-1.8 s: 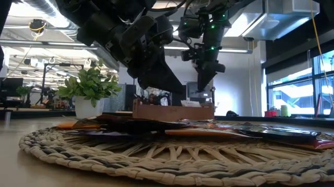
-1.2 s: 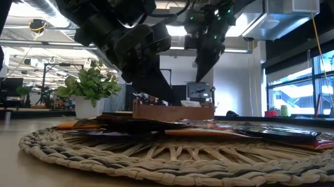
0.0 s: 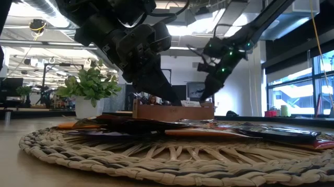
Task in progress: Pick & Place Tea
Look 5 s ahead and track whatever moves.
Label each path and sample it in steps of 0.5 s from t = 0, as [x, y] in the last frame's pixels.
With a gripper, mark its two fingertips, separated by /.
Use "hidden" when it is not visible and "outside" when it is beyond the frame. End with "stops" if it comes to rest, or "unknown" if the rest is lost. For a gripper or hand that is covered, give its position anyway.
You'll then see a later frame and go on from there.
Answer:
robot's left gripper: [177, 100]/[177, 100] [177, 100]/[177, 100] [177, 100]/[177, 100] [177, 100]/[177, 100] [178, 99]/[178, 99] [197, 65]/[197, 65] [185, 85]/[185, 85] [168, 106]/[168, 106] [150, 100]/[150, 100] [154, 93]/[154, 93] [152, 96]/[160, 92]
robot's right gripper: [201, 101]/[201, 101] [203, 107]/[203, 107] [208, 109]/[207, 109] [209, 70]/[208, 72] [226, 75]/[223, 77] [231, 79]/[226, 81] [219, 64]/[215, 67] [211, 64]/[207, 67] [190, 87]/[187, 90] [176, 102]/[174, 103] [178, 108]/[176, 108]

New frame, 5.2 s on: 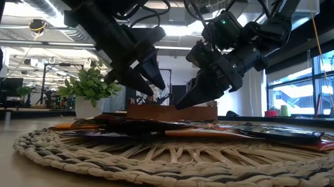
orange tea packet: [175, 121] [175, 121] [168, 120] [166, 119] [166, 119] [166, 119] [166, 119] [166, 119] [166, 117] [169, 110] [183, 88]
round woven placemat: [180, 154] [180, 154] [177, 154] [175, 154] [175, 154] [174, 154] stops
robot's left gripper: [154, 94]/[165, 88] [154, 95]/[165, 88] [154, 95]/[165, 88] [137, 108]/[151, 100] [137, 122]/[152, 114] [149, 116]/[162, 108] [144, 118]/[153, 114] [150, 115]/[152, 114] [151, 114]/[152, 114] [155, 111]/[155, 111] [180, 68]/[180, 68]
robot's right gripper: [178, 108]/[176, 108] [181, 114]/[180, 114] [181, 129]/[180, 129] [182, 132]/[181, 131] [183, 132]/[181, 131] [183, 132]/[181, 131] [183, 132]/[181, 132] [183, 132]/[181, 132] [182, 131]/[180, 130] [180, 97]/[179, 98] [233, 77]/[228, 80]

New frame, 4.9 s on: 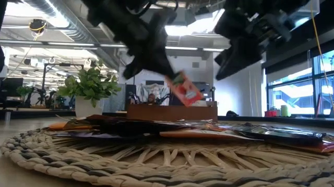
orange tea packet: [184, 89] [179, 85] [174, 81] [172, 88] [169, 98] [169, 101] [170, 104] stops
robot's left gripper: [176, 77]/[176, 77] [173, 51]/[173, 51] [169, 67]/[169, 67] [168, 85]/[168, 85] [167, 90]/[167, 90] [165, 90]/[166, 90] [165, 90]/[165, 90] [165, 81]/[166, 82] [172, 61]/[173, 60] [145, 86]/[146, 84] [122, 106]/[124, 106]
robot's right gripper: [223, 77]/[219, 79] [250, 84]/[245, 87] [241, 83]/[236, 85] [237, 86]/[233, 88] [238, 109]/[234, 109] [237, 108]/[233, 108] [237, 108]/[233, 108] [239, 109]/[235, 109] [236, 106]/[232, 107] [200, 69]/[197, 71] [180, 85]/[177, 86]

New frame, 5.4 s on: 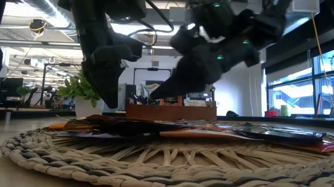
robot's left gripper: [113, 108]/[115, 108] [112, 108]/[115, 108] [107, 93]/[109, 94] [107, 76]/[108, 74] [116, 83]/[119, 78] [117, 83]/[120, 78] [116, 84]/[120, 78] [114, 85]/[118, 80] [107, 94]/[110, 90] [114, 109]/[117, 105] [116, 115]/[120, 111]
robot's right gripper: [151, 98]/[151, 99] [143, 113]/[144, 112] [143, 113]/[145, 112] [141, 111]/[144, 110] [143, 113]/[145, 112] [143, 113]/[145, 112] [141, 126]/[144, 124] [141, 127]/[144, 124] [147, 134]/[150, 131] [150, 136]/[152, 132] [150, 136]/[152, 132]

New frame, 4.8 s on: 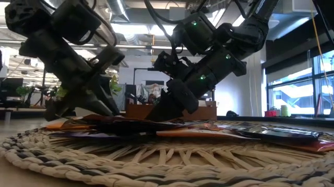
dark glossy tea packet: [129, 119] [128, 118] [128, 117] [128, 117] [128, 117] [128, 117] [128, 117] [128, 117] [129, 116] [136, 101] [156, 59]
round woven placemat: [168, 154] [168, 154] [168, 154] [168, 154] [168, 154] [168, 154] [168, 154] [168, 154] [168, 154] [190, 154] [190, 154]
robot's left gripper: [115, 119]/[119, 115] [119, 106]/[122, 103] [103, 118]/[112, 110] [107, 115]/[116, 107] [112, 111]/[121, 102] [112, 111]/[121, 102] [112, 113]/[121, 104] [117, 121]/[126, 112] [123, 114]/[125, 112] [129, 94]/[129, 94] [148, 53]/[148, 52]
robot's right gripper: [150, 136]/[152, 132] [150, 136]/[152, 132] [150, 136]/[152, 132] [150, 136]/[152, 132] [150, 136]/[152, 132] [150, 136]/[152, 132] [149, 136]/[151, 132] [149, 136]/[151, 132] [149, 136]/[151, 132] [158, 119]/[158, 116] [206, 96]/[200, 96]

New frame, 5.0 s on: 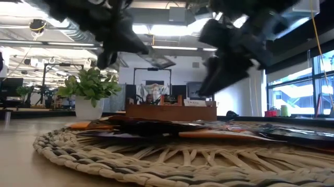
dark glossy tea packet: [156, 59] [153, 71] [147, 90] [148, 94] [149, 96] [152, 97] [150, 104] stops
robot's left gripper: [148, 53]/[148, 52] [152, 58]/[152, 58] [147, 83]/[147, 83] [147, 90]/[147, 90] [148, 90]/[148, 90] [152, 89]/[152, 89] [151, 89]/[150, 89] [151, 70]/[152, 71] [157, 59]/[157, 55] [167, 58]/[169, 54] [154, 97]/[157, 96]
robot's right gripper: [206, 96]/[200, 96] [224, 81]/[218, 84] [224, 84]/[219, 86] [223, 84]/[218, 86] [224, 85]/[218, 86] [224, 85]/[218, 86] [224, 85]/[218, 86] [224, 85]/[219, 87] [224, 84]/[218, 86] [216, 73]/[212, 77] [206, 60]/[203, 66]

